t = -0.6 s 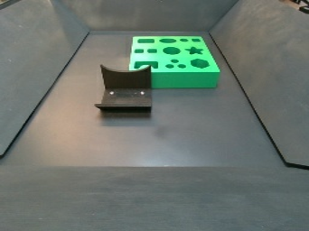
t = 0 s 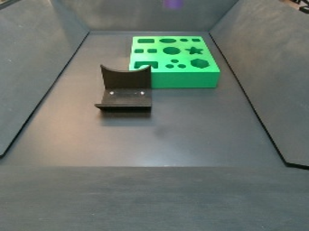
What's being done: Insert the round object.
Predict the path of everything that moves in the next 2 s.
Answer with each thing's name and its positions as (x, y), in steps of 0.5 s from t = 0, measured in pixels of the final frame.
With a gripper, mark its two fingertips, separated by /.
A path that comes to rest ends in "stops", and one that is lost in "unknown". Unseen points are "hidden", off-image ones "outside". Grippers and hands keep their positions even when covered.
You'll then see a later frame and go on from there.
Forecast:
purple cylinder: (173, 0) (176, 9) (177, 21) (179, 34) (180, 41)
green block with shaped holes: (174, 61) (174, 61) (177, 61) (179, 61) (181, 62)
robot gripper: outside (166, 2)/(187, 2) (168, 16)/(188, 16) (170, 29)/(189, 29) (171, 37)/(190, 37)

